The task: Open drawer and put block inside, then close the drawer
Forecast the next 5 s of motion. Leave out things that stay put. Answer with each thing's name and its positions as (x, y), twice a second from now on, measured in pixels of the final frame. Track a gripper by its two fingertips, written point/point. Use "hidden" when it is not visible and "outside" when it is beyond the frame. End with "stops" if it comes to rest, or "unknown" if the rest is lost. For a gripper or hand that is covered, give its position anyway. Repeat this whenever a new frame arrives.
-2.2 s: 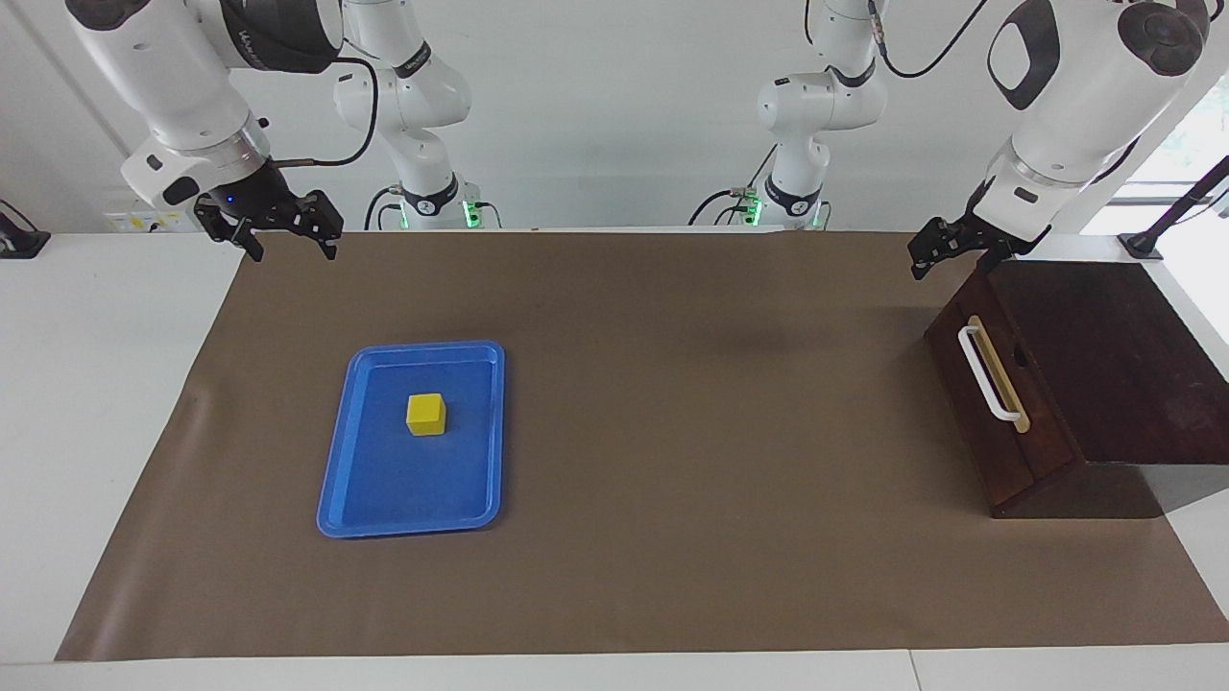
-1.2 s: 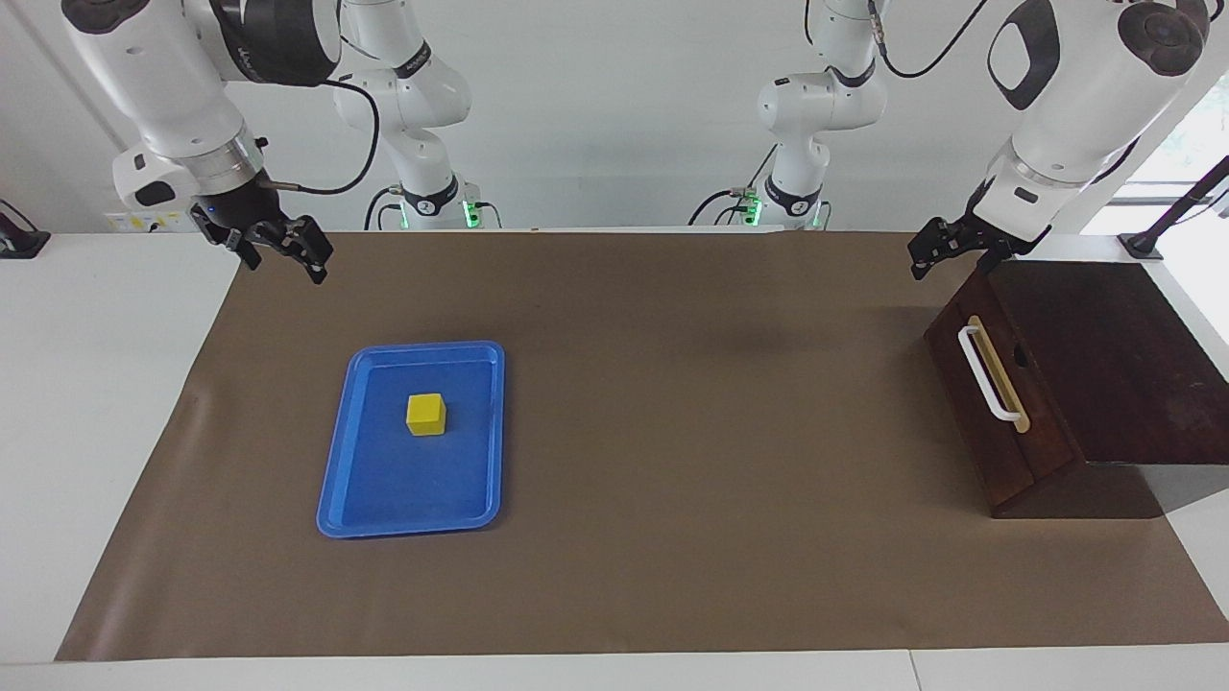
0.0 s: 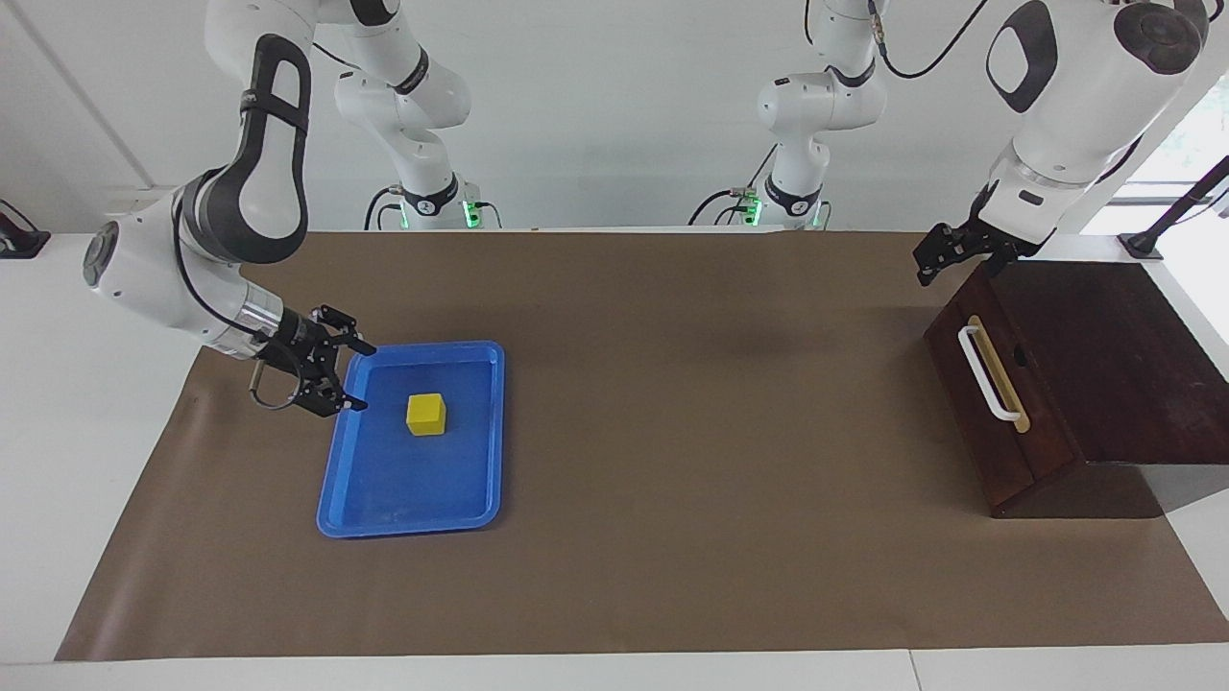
yellow block: (426, 413) (426, 413) (426, 413) (426, 413) (426, 413) (426, 413) (428, 411) (428, 411) (463, 407) (533, 402) (598, 387)
wooden drawer with white handle: (1064, 378) (1064, 378) (1064, 378) (1064, 378) (1052, 378) (1001, 378) (971, 378) stops
robot's left gripper: (927, 279)/(988, 271) (920, 346)/(986, 336) (920, 379)/(983, 374) (937, 385)/(1001, 380) (923, 391)/(984, 384) (852, 397)/(911, 389) (828, 395)/(885, 388) (824, 389)/(882, 381) (828, 375)/(885, 361) (820, 372)/(853, 334) (796, 388)/(794, 337)
robot's right gripper: (372, 356)/(364, 406) (384, 362)/(377, 411) (398, 387)/(386, 436) (410, 390)/(399, 436) (425, 396)/(415, 442) (426, 395)/(418, 439) (426, 405)/(423, 432) (426, 407)/(422, 433) (441, 403)/(439, 431) (536, 399)/(538, 428) (597, 380)/(604, 407)

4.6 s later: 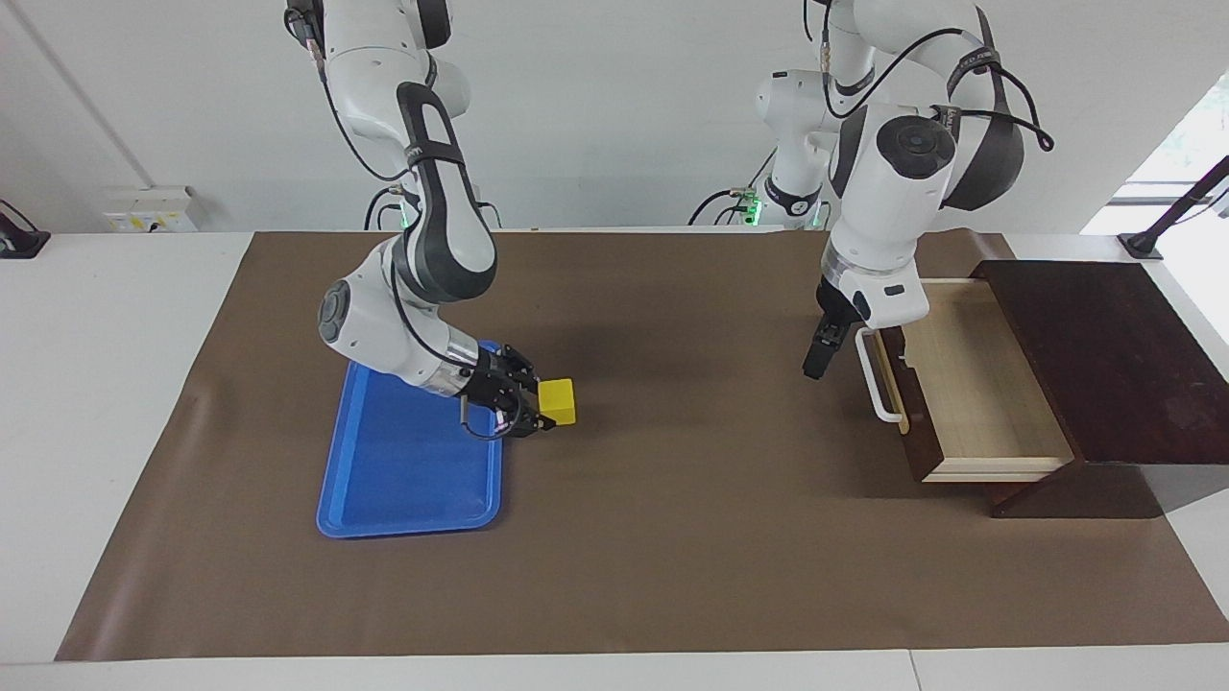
yellow block: (555, 401) (615, 382) (656, 374) (663, 381) (663, 384) (663, 384) (663, 384) (664, 384) (700, 370) (809, 341) (933, 333)
robot's left gripper: (815, 374)/(836, 331) (777, 395)/(771, 343) (715, 386)/(703, 336) (696, 388)/(682, 341) (685, 398)/(672, 352) (675, 403)/(665, 358) (676, 401)/(669, 374) (676, 401)/(670, 374) (696, 394)/(689, 365) (827, 356)/(814, 324) (969, 357)/(953, 325)
robot's right gripper: (550, 396)/(553, 424) (614, 373)/(623, 400) (644, 371)/(650, 398) (651, 374)/(655, 403) (652, 378)/(655, 406) (652, 378)/(655, 406) (653, 377)/(657, 405) (651, 375)/(655, 408) (611, 379)/(610, 431) (494, 353)/(509, 398) (371, 300)/(410, 326)

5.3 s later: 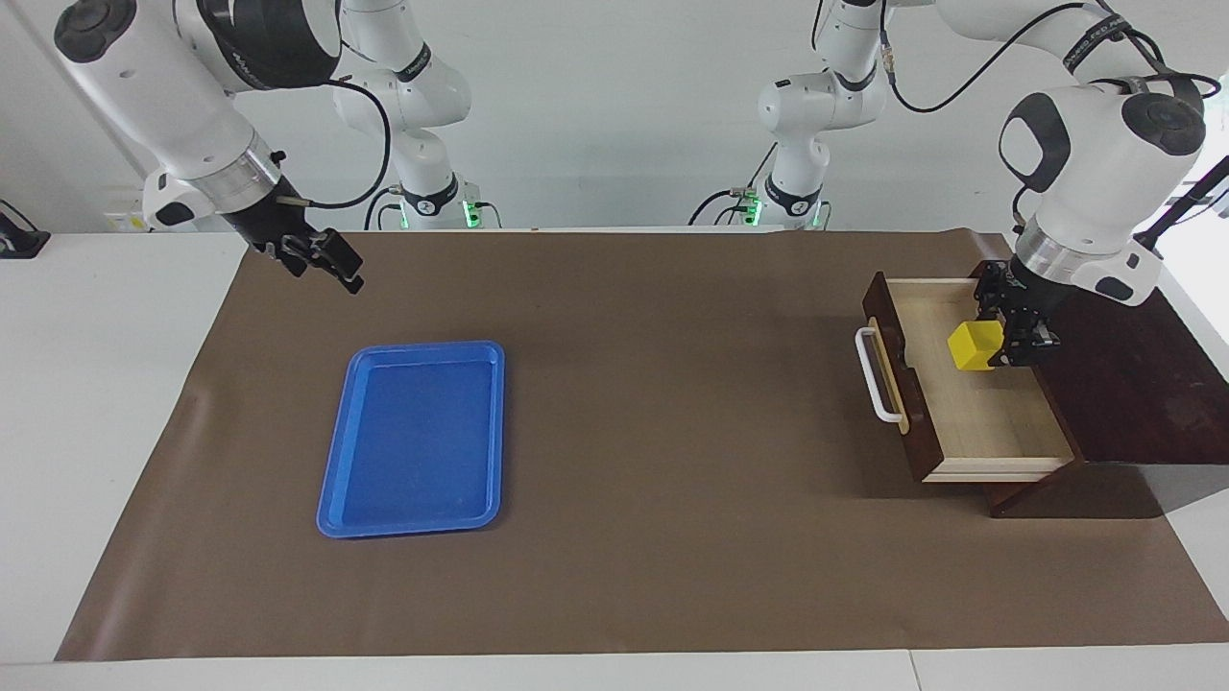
yellow block: (977, 345) (952, 357) (952, 359) (952, 362) (952, 363) (962, 363) (970, 363) hidden hidden hidden hidden
wooden drawer with white handle: (964, 378) (964, 378) (964, 378) (964, 378) (964, 378) (971, 378) (1004, 378) (1046, 378) (1064, 378) stops
robot's left gripper: (997, 363)/(981, 332) (969, 373)/(955, 345) (974, 373)/(958, 344) (976, 375)/(949, 328) (897, 384)/(881, 335) (905, 387)/(888, 339) (954, 385)/(935, 337) (1006, 379)/(985, 332) (1019, 375)/(999, 329) (993, 352)/(993, 305) (935, 284)/(973, 252)
robot's right gripper: (302, 271)/(355, 286) (268, 265)/(335, 266) (261, 267)/(331, 264) (265, 268)/(335, 264) (266, 268)/(336, 265) (275, 267)/(344, 262) stops

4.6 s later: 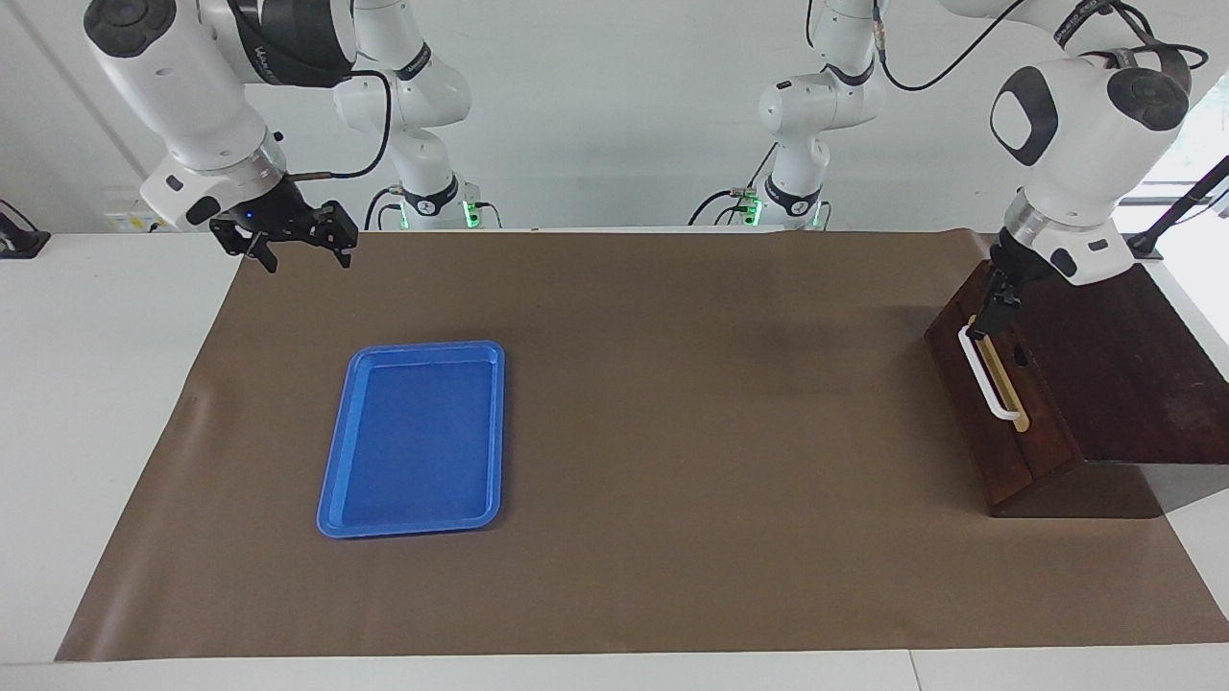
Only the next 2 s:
robot's left gripper: (976, 332)/(988, 287) (924, 272)/(970, 245) (906, 266)/(963, 252) stops

